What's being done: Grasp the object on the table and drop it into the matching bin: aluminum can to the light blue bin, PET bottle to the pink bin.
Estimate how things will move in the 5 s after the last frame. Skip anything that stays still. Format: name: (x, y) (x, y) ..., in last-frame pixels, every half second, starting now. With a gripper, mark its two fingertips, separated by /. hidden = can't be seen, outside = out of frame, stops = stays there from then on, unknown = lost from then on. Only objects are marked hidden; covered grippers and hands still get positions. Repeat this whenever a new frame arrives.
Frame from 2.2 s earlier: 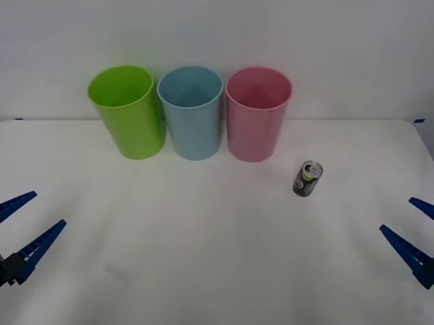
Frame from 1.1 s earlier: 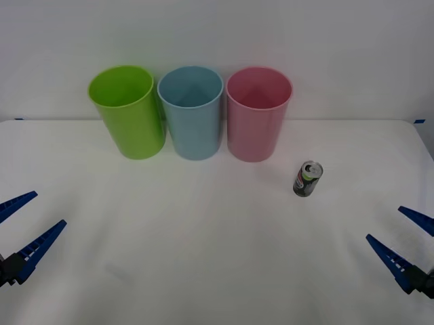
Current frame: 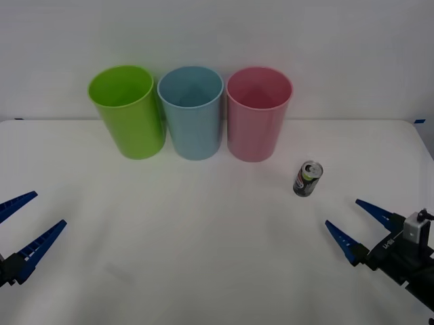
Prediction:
black soda can: (308, 179) (308, 179) (308, 179) (308, 179) (308, 179) (308, 179) (307, 178) (306, 175) (308, 171) (305, 163) (300, 150)
robot's right gripper: (330, 221)/(358, 202) (314, 207)/(342, 191) (303, 198)/(332, 183) (296, 189)/(325, 176) (287, 180)/(316, 168) (283, 178)/(312, 166) (294, 174)/(301, 170) (296, 170)/(298, 169) (298, 166)/(301, 165) (292, 157)/(294, 155) (286, 142)/(288, 141)

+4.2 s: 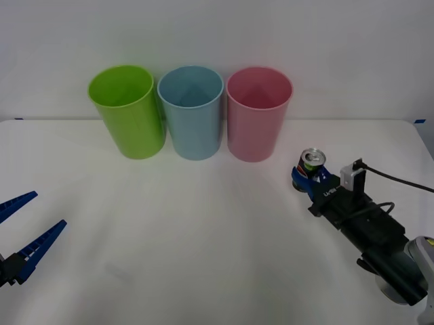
black soda can: (309, 170) (303, 158) (298, 143) (285, 115) (261, 86) (228, 62) (206, 49) (191, 41) (184, 41) hidden hidden
robot's right gripper: (297, 164)/(300, 162) (289, 152)/(292, 150) (282, 134)/(285, 132) (268, 107)/(271, 105) (244, 78)/(246, 76) (211, 55)/(213, 54) (193, 44)/(195, 43) (178, 38)/(180, 37) (173, 39)/(177, 37) (161, 45)/(191, 33) (173, 49)/(205, 36)

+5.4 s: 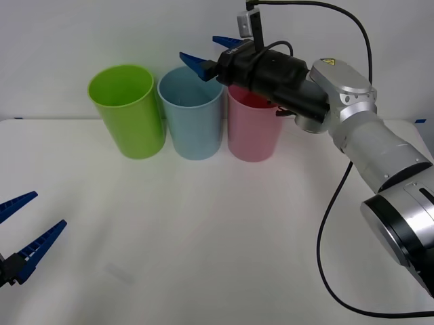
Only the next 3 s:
robot's right gripper: (181, 53)/(211, 39) (202, 50)/(228, 33) (226, 69)/(251, 45) (254, 102)/(280, 74) (282, 139)/(309, 109) (315, 171)/(344, 141) (342, 192)/(374, 163)

